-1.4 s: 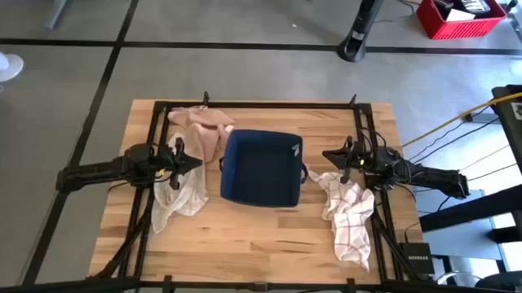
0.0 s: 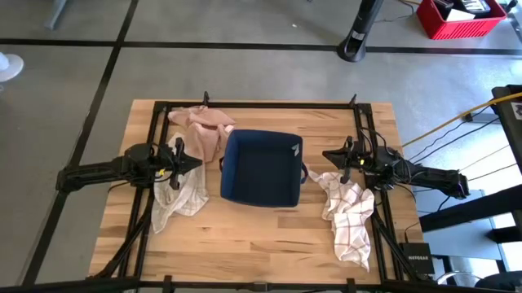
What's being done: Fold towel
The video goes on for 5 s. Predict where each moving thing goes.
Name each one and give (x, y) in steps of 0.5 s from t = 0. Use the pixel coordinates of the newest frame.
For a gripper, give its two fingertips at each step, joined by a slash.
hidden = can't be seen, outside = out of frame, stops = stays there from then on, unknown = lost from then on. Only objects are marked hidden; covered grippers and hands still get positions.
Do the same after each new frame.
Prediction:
dark blue fabric basket: (262, 168) (262, 168) (262, 168) (262, 168) (262, 168) (262, 168) (262, 167) (261, 167) (264, 162) (281, 135) (301, 119)
robot's left gripper: (203, 163)/(202, 164) (203, 163)/(202, 164) (195, 153)/(195, 154) (190, 135)/(190, 136) (219, 152)/(219, 154) (236, 149)/(236, 149) (240, 115)/(243, 121) (236, 128)/(239, 136) (243, 131)/(243, 132) (258, 94)/(258, 94) (279, 90)/(279, 90)
robot's right gripper: (322, 154)/(322, 153) (322, 154)/(322, 153) (322, 154)/(322, 153) (323, 153)/(323, 152) (326, 147)/(327, 146) (330, 149)/(330, 148) (327, 146)/(327, 145) (325, 148)/(326, 147) (329, 146)/(329, 145) (339, 132)/(339, 131) (340, 129)/(340, 128)

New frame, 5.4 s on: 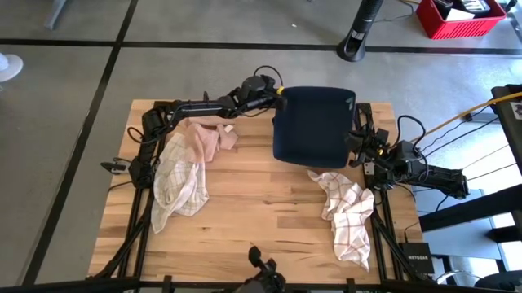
dark blue fabric basket: (314, 127) (315, 128) (317, 129) (322, 128) (329, 125) stops
pink towel: (203, 131) (203, 131) (203, 131) (203, 131) (203, 131) (203, 131) (203, 131) (203, 131) (203, 131) (204, 131) (216, 137)
robot's left gripper: (287, 90)/(288, 91) (283, 90)/(287, 96) (264, 133)/(267, 138) (289, 121)/(292, 126) (261, 122)/(264, 129) (218, 137)/(221, 143) (201, 159)/(204, 165) (200, 156)/(202, 162) (198, 154)/(199, 160) (202, 155)/(202, 155) (226, 149)/(226, 149)
robot's right gripper: (340, 129)/(341, 128) (339, 128)/(340, 127) (338, 130)/(338, 129) (337, 130)/(338, 129) (334, 136)/(334, 135) (332, 144)/(332, 139) (332, 143)/(332, 138) (331, 142)/(332, 137) (332, 142)/(332, 137) (336, 143)/(335, 137) (312, 147)/(311, 140)

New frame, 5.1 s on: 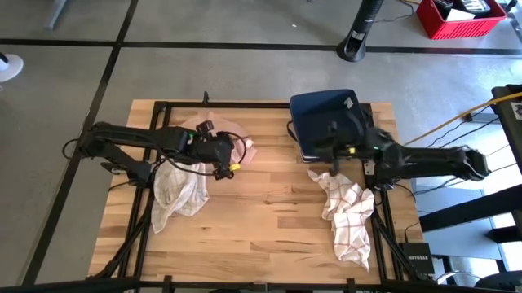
pink towel: (219, 138) (233, 147) (233, 147) (233, 147) (247, 144) (251, 146) (254, 159) (253, 173) (252, 180) (254, 186) (255, 189)
robot's left gripper: (229, 146)/(229, 146) (236, 138)/(236, 138) (236, 138)/(236, 138) (236, 141)/(236, 141) (228, 145)/(228, 145) (215, 115)/(215, 115) (219, 155)/(219, 155) (212, 178)/(212, 179) (209, 182)/(209, 182) (209, 187)/(209, 187) (207, 192)/(207, 192)
robot's right gripper: (303, 149)/(303, 142) (269, 165)/(270, 159) (257, 167)/(257, 160) (254, 163)/(254, 162) (271, 138)/(271, 138) (279, 118)/(279, 118) (290, 144)/(290, 143) (277, 181)/(277, 180) (289, 192)/(289, 192) (299, 211)/(299, 199) (300, 219)/(297, 209)

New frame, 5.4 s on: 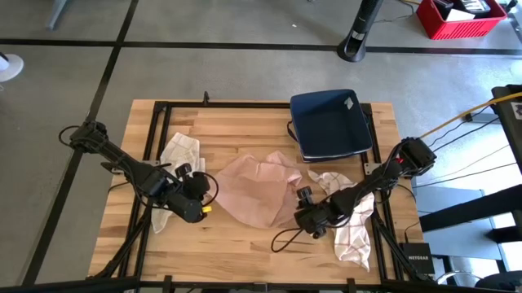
pink towel: (255, 189) (255, 189) (256, 188) (256, 172) (256, 157) (255, 147) (254, 167) (253, 189) (254, 182) (251, 154) (244, 133)
robot's left gripper: (208, 192)/(208, 192) (208, 192)/(208, 192) (212, 190)/(212, 190) (218, 166)/(218, 166) (200, 127)/(201, 127) (193, 119)/(194, 119) (200, 154)/(200, 154) (188, 178)/(188, 178) (192, 155)/(192, 155) (181, 106)/(181, 106) (189, 128)/(189, 128)
robot's right gripper: (299, 216)/(296, 208) (298, 205)/(298, 205) (296, 200)/(296, 200) (306, 160)/(306, 160) (318, 116)/(318, 116) (317, 108)/(317, 108) (309, 131)/(309, 131) (316, 167)/(316, 167) (317, 144)/(317, 144) (309, 98)/(309, 98) (304, 118)/(304, 118)

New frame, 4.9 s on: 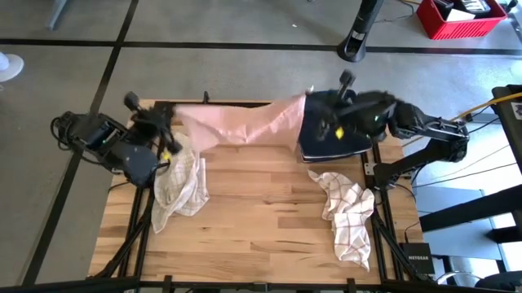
pink towel: (242, 125) (250, 169) (251, 193) (251, 215) (253, 219) (254, 207) (255, 199) stops
robot's left gripper: (182, 111)/(182, 111) (202, 192)/(202, 192) (192, 228)/(192, 229) (185, 273)/(185, 273) (190, 254)/(190, 254) (195, 202)/(195, 202) (196, 181)/(196, 181) (198, 177)/(199, 177) (200, 177)/(200, 177) (201, 176)/(201, 176) (204, 174)/(204, 174)
robot's right gripper: (304, 99)/(304, 99) (306, 175)/(306, 175) (309, 225)/(309, 225) (316, 273)/(316, 273) (311, 264)/(311, 263) (307, 209)/(307, 209) (310, 185)/(310, 185) (311, 180)/(311, 180) (312, 186)/(312, 186) (316, 177)/(316, 177) (315, 174)/(315, 174)

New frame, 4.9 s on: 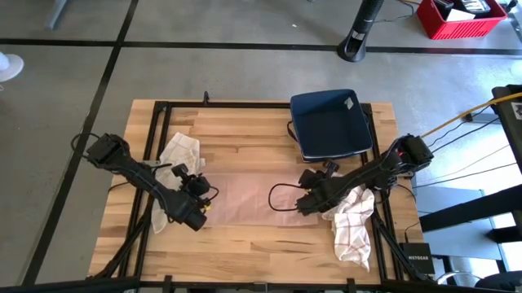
pink towel: (257, 197) (257, 197) (257, 199) (254, 208) (253, 215) (257, 216) (261, 217) stops
white towel with faint yellow checks: (179, 183) (179, 183) (179, 183) (179, 183) (179, 183) (179, 181) (179, 179) (180, 165) (182, 146) stops
robot's left gripper: (203, 174)/(203, 174) (203, 176)/(207, 182) (208, 212)/(209, 220) (201, 229)/(202, 237) (210, 213)/(211, 220) (207, 216)/(208, 224) (196, 214)/(199, 221) (184, 183)/(188, 188) (202, 180)/(205, 186) (217, 207)/(218, 217) (216, 208)/(216, 219)
robot's right gripper: (315, 175)/(315, 174) (314, 181)/(318, 173) (290, 222)/(290, 211) (302, 245)/(301, 235) (283, 229)/(282, 218) (305, 229)/(305, 219) (305, 231)/(305, 220) (297, 229)/(297, 218) stops

